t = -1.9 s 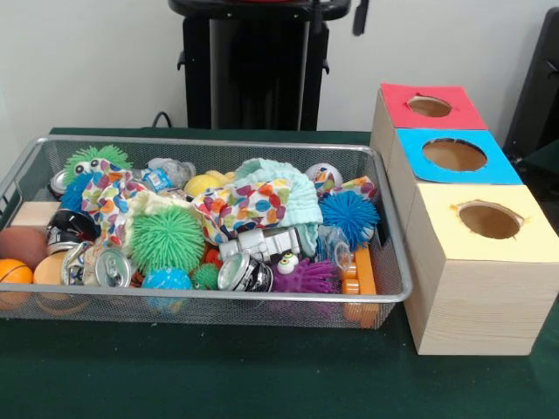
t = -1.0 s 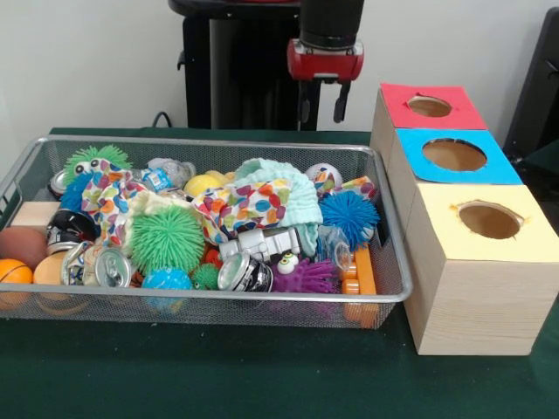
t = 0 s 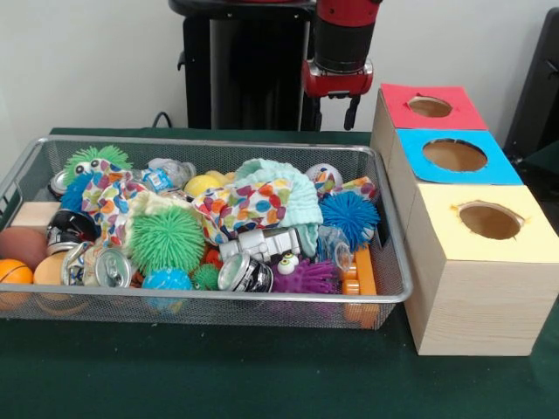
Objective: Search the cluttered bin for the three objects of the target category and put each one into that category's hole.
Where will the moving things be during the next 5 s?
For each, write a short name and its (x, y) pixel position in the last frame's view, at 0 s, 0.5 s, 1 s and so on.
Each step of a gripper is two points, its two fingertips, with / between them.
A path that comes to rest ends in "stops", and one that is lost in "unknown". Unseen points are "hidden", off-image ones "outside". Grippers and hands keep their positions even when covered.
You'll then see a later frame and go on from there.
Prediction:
robot gripper: (316, 130)/(348, 129) (319, 137)/(353, 136) (321, 147)/(355, 147) (321, 154)/(356, 154) (319, 155)/(355, 155) (317, 141)/(353, 140) (318, 110)/(356, 110) (323, 89)/(364, 89) (323, 106)/(367, 108) (315, 145)/(361, 146) (304, 184)/(351, 185)

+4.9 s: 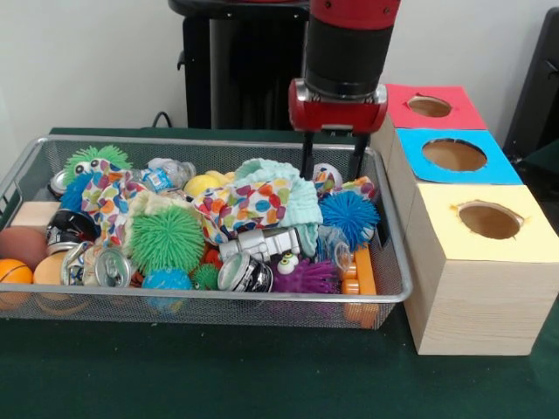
robot gripper: (305, 180)/(352, 181) (302, 202)/(348, 203) (311, 215)/(359, 215) (314, 229)/(362, 230) (312, 237)/(359, 238) (309, 246)/(356, 246) (308, 257)/(354, 256) (309, 260)/(354, 259) (316, 259)/(361, 257) (328, 253)/(373, 251) (328, 251)/(372, 249)

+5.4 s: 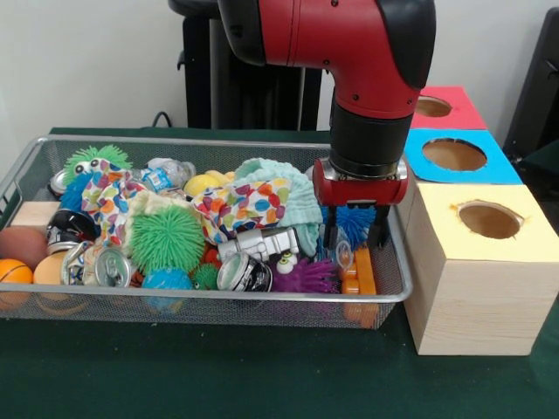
crushed clear plastic bottle: (335, 248) (335, 248) (335, 248) (335, 248) (338, 249) (339, 250) (343, 226) (348, 196) (382, 179) (357, 228) (336, 270)
robot gripper: (328, 249)/(372, 248) (328, 249)/(372, 248) (328, 248)/(371, 247) (328, 248)/(371, 247) (335, 249)/(359, 249) (336, 249)/(355, 249) (341, 217)/(361, 217) (347, 177)/(367, 178) (395, 145)/(413, 145) (436, 125)/(450, 125) (432, 113)/(446, 113)

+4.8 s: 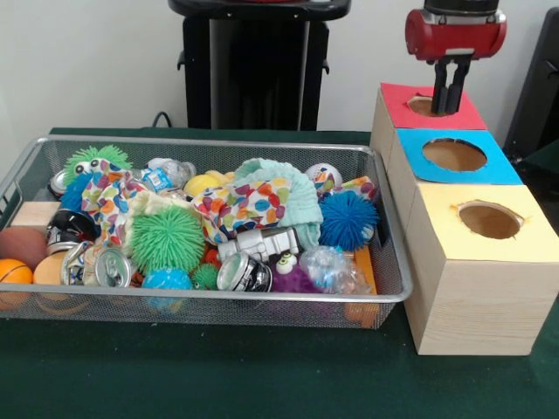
robot gripper: (438, 113)/(452, 113) (427, 113)/(441, 113) (366, 145)/(379, 146) (334, 165)/(346, 165) (332, 175)/(344, 175) (319, 180)/(358, 181) (316, 193)/(360, 194) (313, 220)/(357, 220) (307, 247)/(350, 247) (303, 258)/(345, 258) (307, 253)/(349, 254)

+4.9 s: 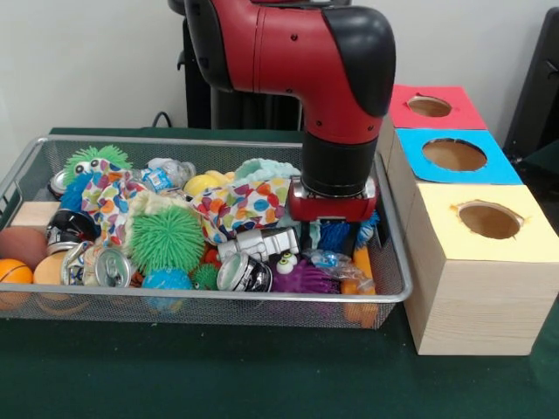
robot gripper: (304, 255)/(346, 256) (334, 237)/(378, 238) (338, 226)/(385, 227) (324, 231)/(370, 232) (318, 251)/(363, 251) (325, 252)/(371, 251) (335, 240)/(382, 241) (341, 236)/(390, 237) (345, 261)/(397, 261) (331, 285)/(385, 286) (316, 292)/(368, 293)

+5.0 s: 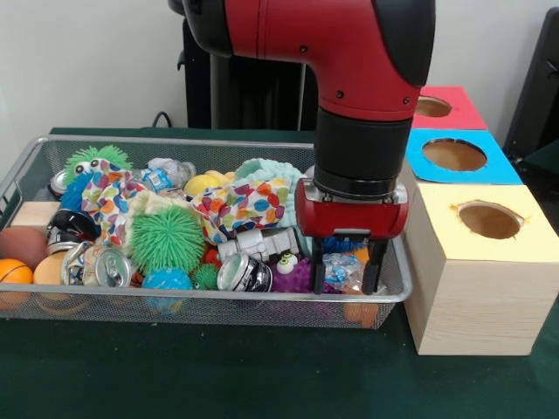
robot gripper: (316, 292)/(368, 293) (334, 279)/(387, 280) (351, 262)/(403, 262) (358, 247)/(408, 246) (355, 245)/(404, 245) (346, 249)/(393, 248) (331, 255)/(378, 254) (322, 261)/(368, 260) (322, 265)/(367, 264) (323, 266)/(368, 266) (326, 268)/(371, 267)

